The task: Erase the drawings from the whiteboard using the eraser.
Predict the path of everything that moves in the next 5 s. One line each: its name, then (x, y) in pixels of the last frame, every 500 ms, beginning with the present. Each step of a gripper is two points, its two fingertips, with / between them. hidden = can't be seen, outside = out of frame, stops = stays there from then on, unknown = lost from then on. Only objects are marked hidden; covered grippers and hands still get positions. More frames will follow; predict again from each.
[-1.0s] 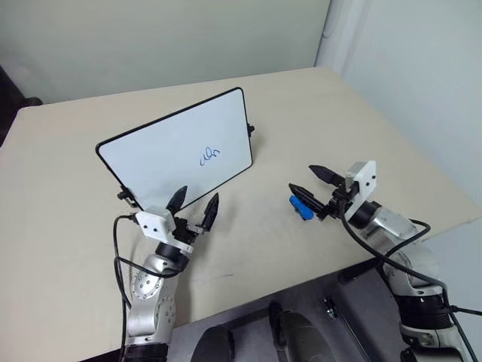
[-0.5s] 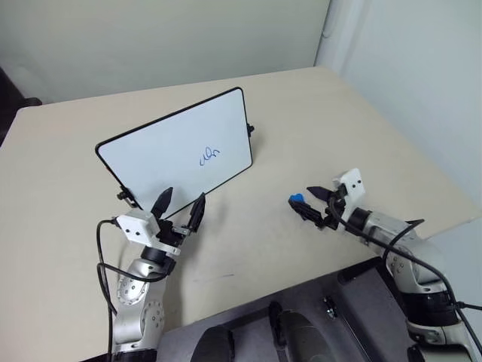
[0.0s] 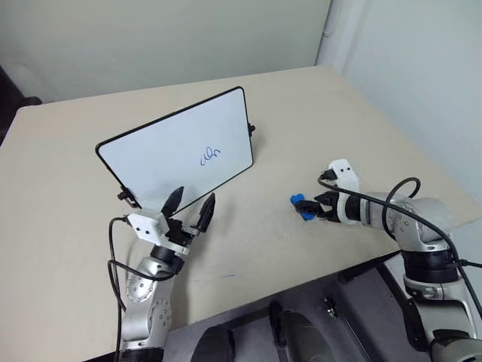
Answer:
blue whiteboard eraser: (302, 207) (302, 207) (290, 191) (275, 173) (238, 158) (216, 151) (210, 151) (204, 154) (215, 149) (203, 152) (188, 157)
left gripper: (183, 186)/(214, 193) (187, 189)/(218, 195) (185, 191)/(216, 197) (182, 192)/(213, 197) (173, 191)/(206, 196) (168, 191)/(202, 196) stops
right gripper: (294, 204)/(310, 201) (295, 211)/(305, 206) (286, 198)/(293, 192) (272, 181)/(280, 176) (236, 166)/(244, 161) (214, 158)/(222, 153) (209, 157)/(217, 152) (203, 160)/(211, 154) (212, 155)/(220, 149) (202, 158)/(209, 152) (186, 162)/(194, 156)

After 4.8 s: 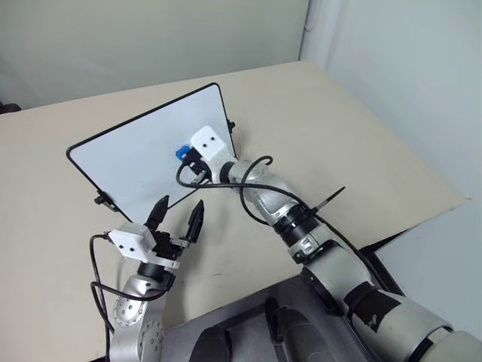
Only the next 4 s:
blue whiteboard eraser: (187, 156) (189, 159) (215, 158) (203, 141) (208, 157) (206, 162) (199, 148) (206, 159) (230, 169)
left gripper: (168, 195)/(202, 200) (169, 193)/(203, 198) (172, 189)/(206, 195) (172, 189)/(206, 194) (172, 189)/(206, 194) (172, 189)/(206, 194) (173, 188)/(207, 193) (178, 187)/(211, 193) (181, 187)/(213, 193)
right gripper: (185, 161)/(194, 155) (188, 164)/(196, 158) (213, 163)/(221, 158) (201, 147)/(210, 142) (206, 162)/(214, 157) (205, 168)/(213, 162) (197, 154)/(205, 149) (205, 164)/(214, 159) (229, 175)/(237, 169)

